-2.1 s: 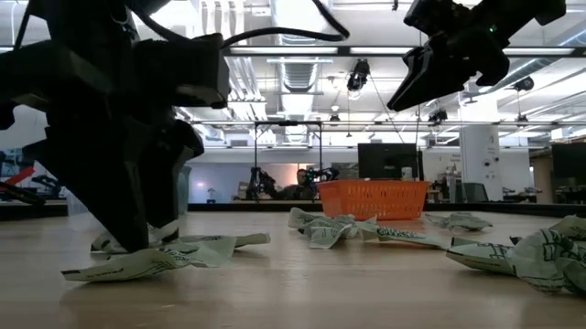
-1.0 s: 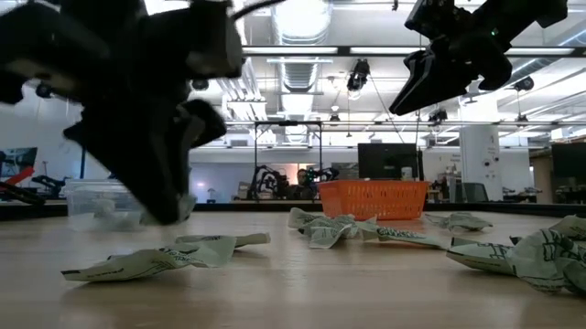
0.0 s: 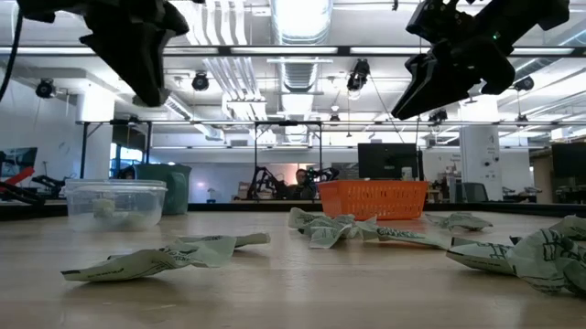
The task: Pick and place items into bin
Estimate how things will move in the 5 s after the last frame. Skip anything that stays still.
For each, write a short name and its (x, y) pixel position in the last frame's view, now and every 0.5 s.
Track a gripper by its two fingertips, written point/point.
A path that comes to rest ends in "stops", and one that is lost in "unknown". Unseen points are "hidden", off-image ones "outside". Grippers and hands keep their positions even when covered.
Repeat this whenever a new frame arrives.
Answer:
crumpled paper scrap: (151, 98) (131, 127) (120, 154) (122, 183) (119, 216) stops
crumpled paper scrap: (468, 222) (468, 222) (468, 222) (468, 222) (468, 222) (468, 222) (468, 222) (469, 222) (474, 223) (472, 222) (441, 197)
robot's left gripper: (157, 104)/(155, 104) (129, 132)/(127, 132) (129, 151)/(127, 153) (135, 152)/(129, 157) (169, 128)/(167, 131) (187, 110)/(185, 112) stops
robot's right gripper: (399, 119)/(394, 117) (398, 118)/(393, 117) (398, 119)/(394, 118) (399, 121)/(394, 119) (435, 136)/(425, 139) (474, 170)/(459, 172) (470, 176)/(456, 177) (457, 200)/(444, 199) (455, 231)/(442, 228) (455, 228)/(449, 227) (427, 202)/(427, 202)

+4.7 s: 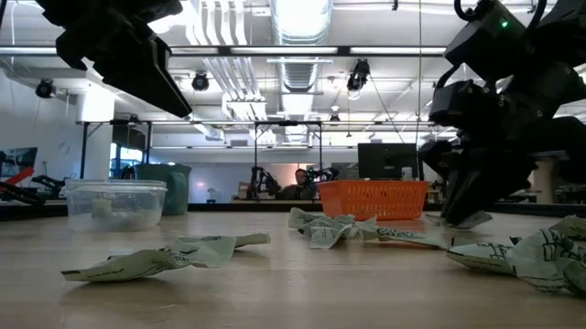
crumpled paper scrap: (468, 219) (424, 182) (387, 154) (385, 168) hidden hidden hidden hidden hidden hidden hidden
robot's left gripper: (188, 111)/(185, 112) (187, 111)/(185, 113) (188, 110)/(185, 112) (199, 101)/(196, 102) (199, 101)/(196, 102) (245, 124)/(242, 127) (281, 179)/(280, 181) (286, 207)/(286, 209) (293, 222)/(294, 223) stops
robot's right gripper: (446, 222)/(446, 222) (405, 181)/(405, 181) (369, 156)/(369, 156) (374, 169)/(374, 168) (373, 170)/(374, 167) (372, 154)/(370, 149) (394, 95)/(390, 94) (408, 76)/(404, 75) (408, 76)/(404, 76) (408, 77)/(405, 77) (411, 82)/(407, 81)

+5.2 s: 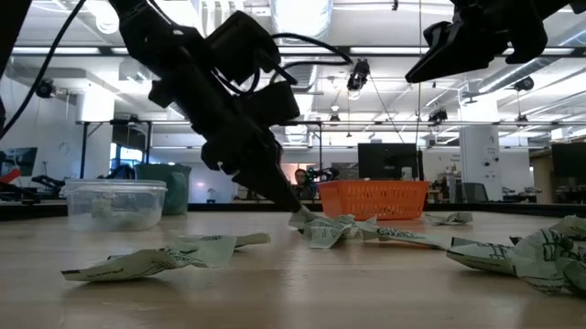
crumpled paper scrap: (306, 218) (293, 216) (293, 216) (292, 219) (292, 218) (287, 201) (247, 163) (180, 154) (151, 168) (128, 185) (133, 212)
robot's left gripper: (296, 208)/(296, 209) (287, 197)/(287, 197) (289, 194)/(288, 197) (288, 205)/(288, 212) (286, 216)/(286, 217) (282, 203)/(282, 203) (238, 154)/(238, 154) (163, 149)/(163, 149) (124, 175)/(124, 175) stops
robot's right gripper: (411, 82)/(407, 81) (413, 86)/(409, 86) (413, 87)/(409, 87) (413, 87)/(409, 87) (413, 88)/(410, 87) (413, 89)/(410, 88) (415, 93)/(412, 92) (415, 94)/(412, 94) (415, 94)/(412, 94) (416, 95)/(412, 94) (463, 116)/(456, 119)

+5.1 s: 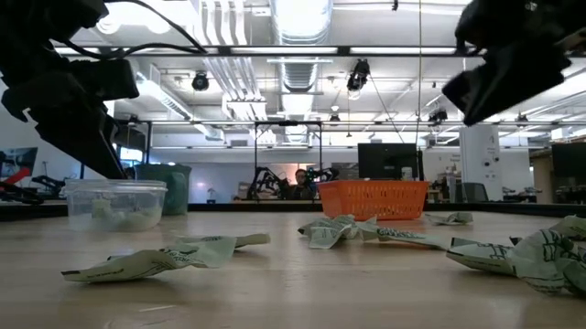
crumpled paper scrap: (568, 229) (568, 229) (568, 229) (568, 229) (568, 229) (562, 223) (536, 192) (509, 160) (461, 137) (383, 126) (368, 154)
robot's left gripper: (122, 177)/(119, 177) (125, 174)/(122, 172) (127, 171)/(124, 170) (127, 171)/(125, 170) (128, 171)/(125, 169) (128, 171)/(125, 169) (128, 171)/(125, 169) (130, 170)/(127, 168) (129, 170)/(126, 168) (130, 170)/(127, 168) (134, 166)/(131, 165)
robot's right gripper: (480, 122)/(472, 126) (546, 151)/(535, 153) outside outside/(571, 182) outside/(556, 198) (581, 234)/(556, 218) (570, 230)/(569, 229) (546, 200)/(546, 200) (452, 128)/(452, 128) (373, 120)/(373, 120) (364, 166)/(364, 166)

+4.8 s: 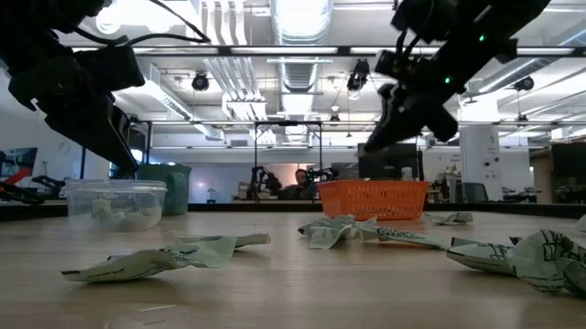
crumpled paper scrap: (223, 241) (223, 241) (223, 241) (223, 241) (223, 241) (223, 241) (223, 241) (223, 241) (217, 237) (211, 233) (195, 217)
robot's left gripper: (134, 167)/(130, 165) (134, 166)/(131, 164) (162, 135)/(157, 131) (198, 140)/(190, 138) (238, 179)/(230, 181) (235, 189)/(226, 191) (241, 192)/(232, 192) (251, 218)/(241, 221) (244, 238)/(233, 243) (237, 250)/(229, 255) (231, 207)/(231, 207)
robot's right gripper: (366, 153)/(366, 153) (361, 158)/(361, 157) (361, 155)/(359, 150) (376, 122)/(373, 120) (387, 117)/(383, 116) (391, 121)/(387, 119) (393, 124)/(390, 123) stops

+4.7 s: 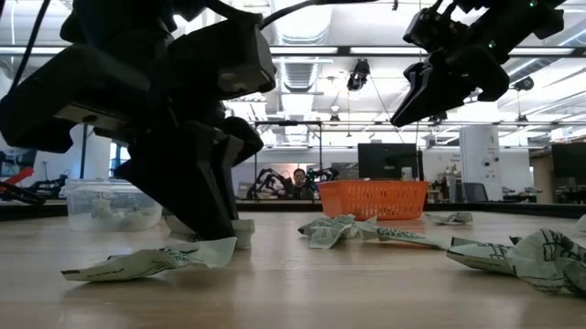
crumpled paper scrap: (210, 232) (185, 207) (160, 182) (135, 157) (127, 175) (119, 194) (113, 208) stops
robot's left gripper: (231, 248)/(230, 249) (230, 167)/(230, 167) (175, 150)/(175, 150) (150, 158)/(150, 158) (148, 165)/(147, 167) (153, 157)/(150, 161) stops
robot's right gripper: (395, 126)/(393, 125) (395, 126)/(392, 125) (396, 127)/(393, 126) (395, 127)/(393, 126) (395, 127)/(393, 126) (422, 121)/(414, 124) (379, 173)/(371, 173) (354, 202)/(342, 201) (352, 211)/(339, 208) (353, 222)/(340, 217) (353, 223)/(345, 221)

